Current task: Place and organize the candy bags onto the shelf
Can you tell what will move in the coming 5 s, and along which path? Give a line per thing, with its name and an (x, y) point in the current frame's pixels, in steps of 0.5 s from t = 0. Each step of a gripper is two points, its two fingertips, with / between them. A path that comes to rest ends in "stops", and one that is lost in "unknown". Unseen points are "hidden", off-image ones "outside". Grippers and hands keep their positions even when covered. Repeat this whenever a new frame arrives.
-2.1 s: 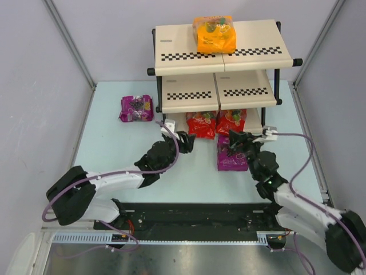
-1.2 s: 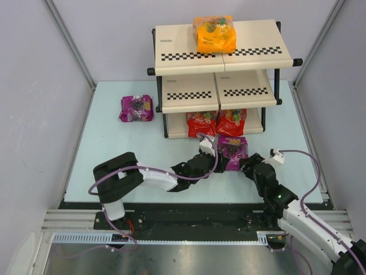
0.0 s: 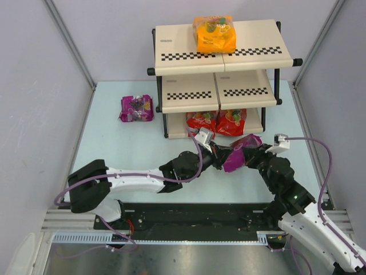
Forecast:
purple candy bag: (241, 152) (240, 163) (242, 166) (242, 167) (242, 167) (241, 167) (237, 143) (236, 108) (232, 91) (234, 86) (232, 86)
robot's left gripper: (233, 149)/(233, 149) (227, 169)/(230, 171) (231, 175)/(234, 176) (224, 176)/(236, 180) (226, 172)/(237, 176) (231, 172)/(231, 172) (231, 148)/(231, 148) (228, 115)/(228, 115) (228, 96)/(228, 96) (223, 86)/(234, 91) (167, 104)/(186, 107)
robot's right gripper: (243, 147)/(243, 147) (252, 166)/(252, 166) (250, 177)/(250, 177) (250, 177)/(250, 177) (250, 177)/(250, 177) (248, 174)/(248, 174) (245, 151)/(245, 151) (247, 114)/(247, 114) (246, 95)/(246, 95) (244, 84)/(251, 86) (260, 97)/(272, 100)

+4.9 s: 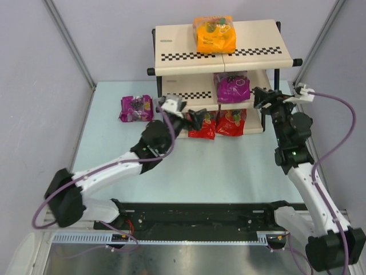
purple candy bag: (137, 108) (137, 108) (137, 108) (139, 106) (139, 132) (153, 155) (178, 172) (184, 177) stops
robot's left gripper: (188, 102)/(205, 108) (118, 123)/(133, 114) (127, 122)/(137, 110) (135, 109)/(135, 109) (134, 133)/(134, 133) (146, 154)/(146, 154) (176, 180)/(176, 180) (191, 190)/(198, 191) (166, 165)/(176, 165) (155, 162)/(157, 161) (164, 162)/(164, 162)
robot's right gripper: (257, 87)/(269, 89) (252, 119)/(265, 120) (249, 126)/(262, 128) (249, 127)/(262, 130) (255, 130)/(267, 132) (254, 135)/(266, 137) (249, 147)/(260, 148) (240, 155)/(250, 156) (216, 177)/(225, 176) (199, 193)/(199, 193) (199, 191)/(199, 191)

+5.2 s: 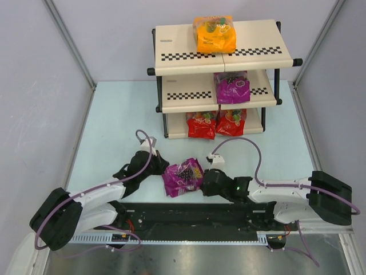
purple candy bag: (183, 178) (190, 181) (191, 182) (191, 182) (191, 182) (191, 182) (191, 177) (195, 159) (196, 132) (195, 110) (197, 96)
robot's left gripper: (169, 163)/(169, 163) (177, 182)/(177, 182) (170, 180)/(173, 181) (172, 185)/(182, 189) (175, 186)/(184, 190) (179, 189)/(186, 193) (185, 193)/(185, 193) (190, 170)/(190, 170) (186, 143)/(186, 143) (187, 119)/(187, 119) (187, 101)/(187, 101)
robot's right gripper: (201, 186)/(201, 186) (210, 167)/(210, 167) (202, 174)/(213, 173) (202, 191)/(213, 191) (200, 188)/(211, 188) (198, 189)/(205, 189) (201, 189)/(201, 189) (208, 162)/(208, 162) (208, 138)/(208, 138) (209, 114)/(209, 114) (209, 97)/(209, 97)

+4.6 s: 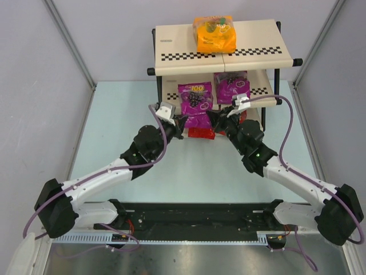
purple candy bag: (196, 105) (197, 93) (198, 90) stops
robot's left gripper: (187, 114)/(187, 114) (187, 99)/(187, 99) (189, 93)/(189, 93) (176, 85)/(187, 88) (168, 89)/(180, 92) (151, 105)/(169, 108) (142, 137)/(160, 138) (176, 146)/(176, 146) (197, 133)/(197, 133) (202, 138)/(202, 138) (206, 137)/(206, 137)
robot's right gripper: (209, 109)/(209, 109) (209, 96)/(209, 96) (211, 89)/(211, 89) (212, 86)/(218, 85) (226, 82)/(234, 81) (243, 108)/(259, 108) (246, 143)/(262, 148) (239, 149)/(239, 149) (238, 142)/(238, 142) (237, 136)/(237, 136) (236, 134)/(236, 134)

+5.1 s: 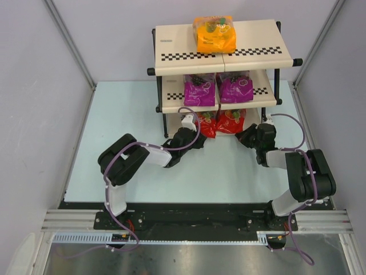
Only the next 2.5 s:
robot's left gripper: (206, 137)/(206, 137) (208, 135)/(208, 135) (206, 134)/(206, 134) (205, 134)/(205, 134) (202, 144)/(203, 144) (169, 148)/(186, 150)
robot's right gripper: (237, 134)/(237, 134) (238, 132)/(238, 132) (239, 130)/(239, 130) (239, 131)/(239, 131) (243, 135)/(243, 135) (238, 150)/(250, 156)

